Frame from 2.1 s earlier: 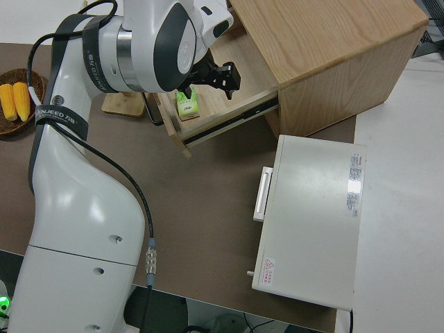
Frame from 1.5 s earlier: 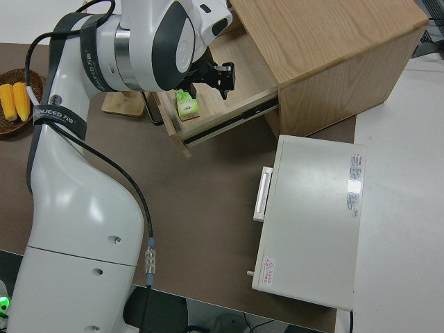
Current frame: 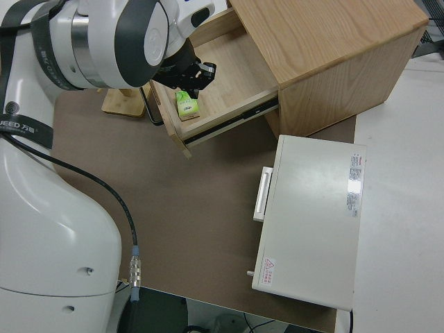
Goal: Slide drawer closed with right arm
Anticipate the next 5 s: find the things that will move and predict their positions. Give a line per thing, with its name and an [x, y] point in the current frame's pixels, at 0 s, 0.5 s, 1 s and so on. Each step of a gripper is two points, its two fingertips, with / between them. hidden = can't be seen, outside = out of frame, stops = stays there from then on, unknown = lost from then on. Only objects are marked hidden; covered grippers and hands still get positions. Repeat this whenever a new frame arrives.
wooden drawer with black handle: [205, 82] [205, 82] [205, 82] [205, 82] [205, 82] [205, 82] [205, 82] [206, 82] [217, 76] [228, 71] [241, 65]
small green box: [187, 104] [187, 104] [187, 104] [187, 104] [187, 104] [187, 104] [187, 104] [188, 104] [199, 99] [210, 94] [223, 88]
black robot gripper: [193, 97]/[196, 98] [155, 100]/[158, 100] [120, 104]/[123, 102] [108, 111]/[111, 109] [111, 115]/[114, 113] [120, 116]/[123, 114] [130, 116]/[133, 114] [140, 115]/[143, 113] [153, 110]/[156, 108] [166, 104]/[169, 102] [182, 99]/[184, 97]

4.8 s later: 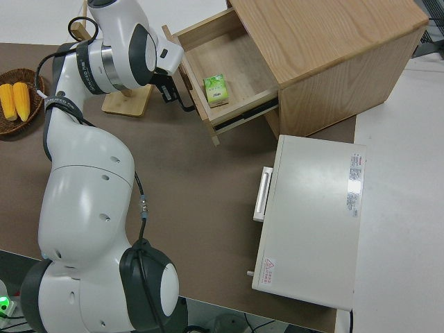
wooden drawer with black handle: [235, 68] [251, 61] [268, 53] [284, 45] [292, 42] [296, 40] stops
small green box: [216, 91] [232, 84] [249, 76] [262, 70] hidden hidden hidden hidden hidden hidden hidden
black robot gripper: [174, 101]/[177, 99] [193, 96]/[196, 94] [212, 92]/[215, 90] [229, 90]/[232, 88] [239, 89]/[241, 87] [242, 88]/[245, 86] [238, 87]/[241, 85] [224, 91]/[227, 89] [197, 99]/[200, 99] [169, 108]/[173, 108] [161, 113]/[170, 115]

